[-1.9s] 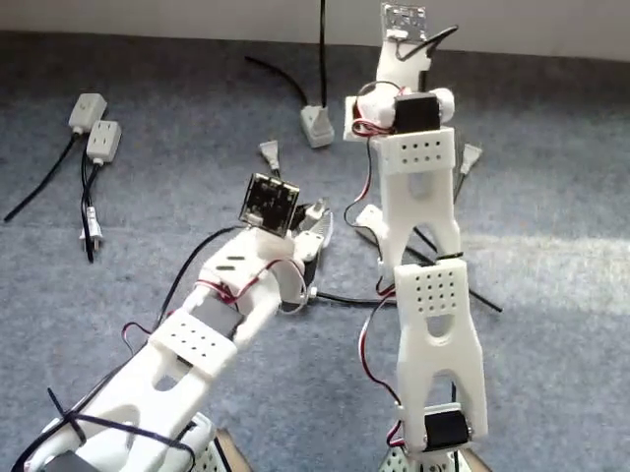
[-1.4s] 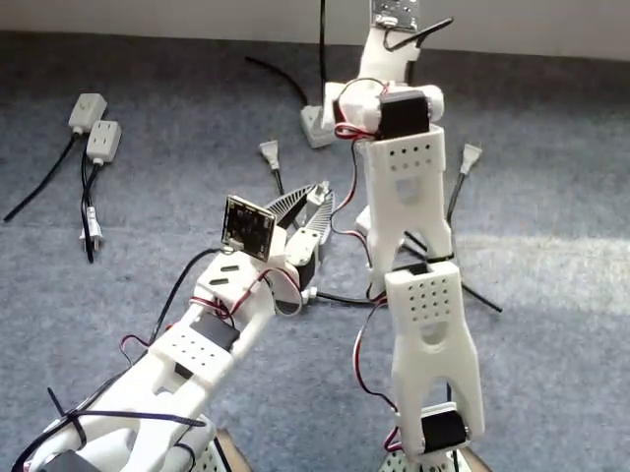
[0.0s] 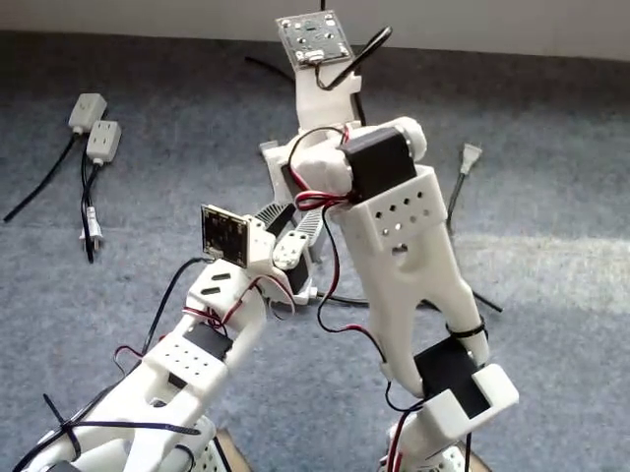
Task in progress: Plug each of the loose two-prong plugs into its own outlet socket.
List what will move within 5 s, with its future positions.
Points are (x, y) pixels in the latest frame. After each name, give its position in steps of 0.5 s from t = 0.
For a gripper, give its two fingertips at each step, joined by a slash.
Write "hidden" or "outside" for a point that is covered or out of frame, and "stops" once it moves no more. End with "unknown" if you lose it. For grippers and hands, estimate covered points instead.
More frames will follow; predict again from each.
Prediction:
right gripper: (315, 185)/(341, 179) (316, 191)/(342, 185) (316, 196)/(341, 190) (304, 202)/(330, 195) (315, 202)/(341, 196) (322, 201)/(348, 196) (353, 194)/(379, 191) (348, 194)/(374, 191) (333, 197)/(359, 192) (318, 199)/(344, 193) (314, 201)/(339, 195)

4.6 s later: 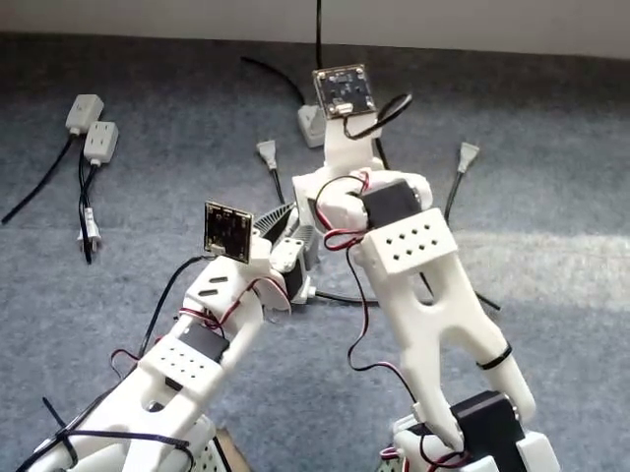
white two-prong plug with black cord: (300, 208) (298, 209) (298, 209) (306, 205) (296, 214) (288, 222) (264, 249) (266, 257) (271, 272) stops
left gripper: (298, 201)/(315, 206) (296, 202)/(314, 207) (296, 202)/(314, 207) (299, 201)/(320, 206) (289, 210)/(307, 216) (277, 222)/(294, 229) (260, 243)/(277, 249) (258, 262)/(273, 268) (262, 277)/(276, 284) stops
right gripper: (316, 201)/(342, 195) (313, 202)/(339, 196) (312, 202)/(338, 196) (392, 183)/(417, 184) (400, 242)/(425, 243) (407, 291)/(431, 291) (407, 297)/(431, 297) (403, 298)/(428, 298) stops

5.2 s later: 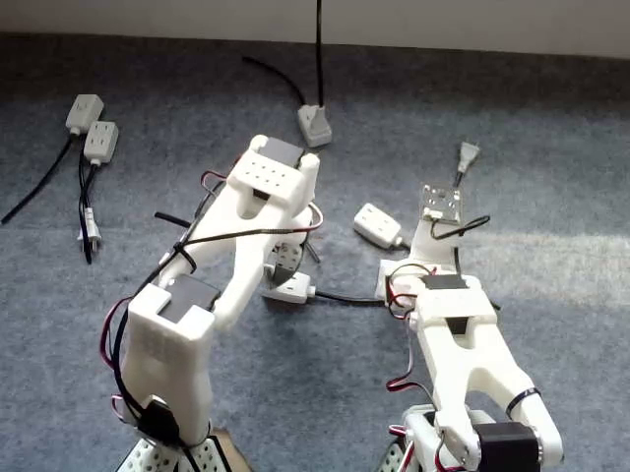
white two-prong plug with black cord: (269, 275) (269, 275) (268, 279) (258, 282) (250, 284) stops
white outlet socket with black cord: (287, 286) (287, 286) (285, 290) (277, 293) (270, 295) stops
left gripper: (261, 279)/(275, 285) (261, 279)/(275, 285) (260, 282)/(276, 287) (251, 285)/(266, 290) (244, 287)/(259, 292) (245, 284)/(263, 289) (245, 284)/(268, 289) (244, 285)/(269, 291) (245, 284)/(264, 289) stops

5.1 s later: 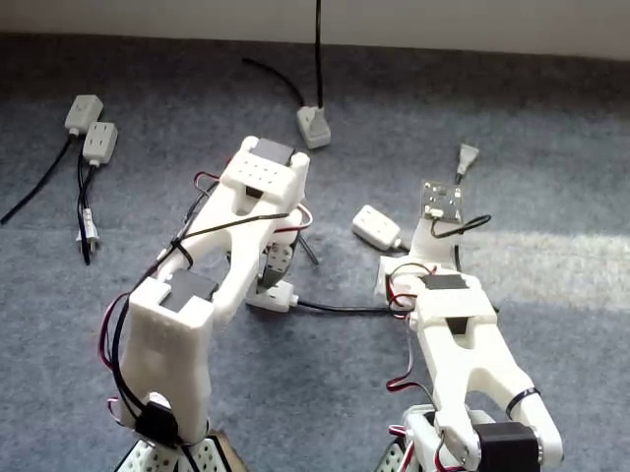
white two-prong plug with black cord: (253, 285) (253, 285) (261, 285) (276, 284) (290, 283) (290, 277) (290, 277) (290, 277) hidden hidden hidden
white outlet socket with black cord: (271, 294) (271, 294) (278, 293) (291, 290) (303, 288) (305, 283) (305, 283) (305, 283) (305, 283) hidden hidden
left gripper: (244, 285)/(260, 291) (244, 285)/(260, 291) (252, 285)/(275, 292) (264, 284)/(300, 295) (277, 283)/(326, 297) (265, 254)/(326, 269) (169, 179)/(233, 167) (155, 258)/(211, 247) (163, 280)/(219, 259) stops
right gripper: (402, 299)/(426, 299) (402, 299)/(426, 299) (402, 299)/(426, 299) (402, 299)/(426, 299) (402, 299)/(426, 299) (402, 299)/(426, 299) (392, 302)/(418, 298) (319, 308)/(349, 280) (307, 304)/(320, 270) (305, 288)/(315, 261) (314, 241)/(325, 215)

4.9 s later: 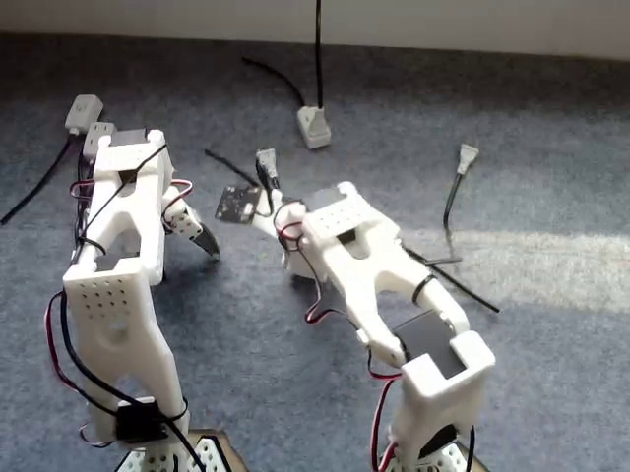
white two-prong plug with black cord: (268, 161) (268, 161) (268, 161) (268, 161) (268, 161) hidden hidden hidden (209, 192) (261, 165) (275, 205)
right gripper: (307, 269)/(317, 243) (342, 126)/(358, 103) (365, 121)/(383, 98) (364, 119)/(390, 97) (280, 155)/(311, 139) (257, 177)/(286, 162) (262, 171)/(282, 160) (234, 183)/(253, 172) (206, 194)/(224, 184) (252, 169)/(271, 161) (266, 209)/(285, 201)

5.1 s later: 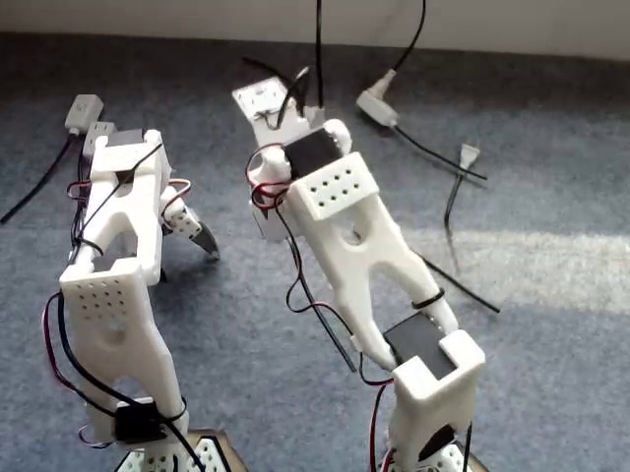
white two-prong plug with black cord: (278, 212) (279, 230) (281, 247) (283, 258) (285, 262) (285, 262) (285, 259) (286, 245) (289, 226) (299, 217) (309, 207)
left gripper: (163, 280)/(219, 260) (165, 275)/(221, 257) (167, 270)/(224, 254) (186, 263)/(245, 251) (234, 266)/(293, 261) (256, 280)/(309, 268) (269, 270)/(303, 264) (277, 250)/(298, 251) (281, 228)/(301, 233) (291, 219)/(310, 225) (300, 209)/(319, 218)
right gripper: (269, 217)/(287, 208) (271, 235)/(290, 225) (273, 253)/(293, 243) (288, 260)/(314, 249) (343, 250)/(371, 242) (345, 256)/(373, 248) (345, 256)/(373, 248) (352, 254)/(380, 247) (365, 249)/(392, 245) (382, 239)/(408, 239) (399, 229)/(424, 233)

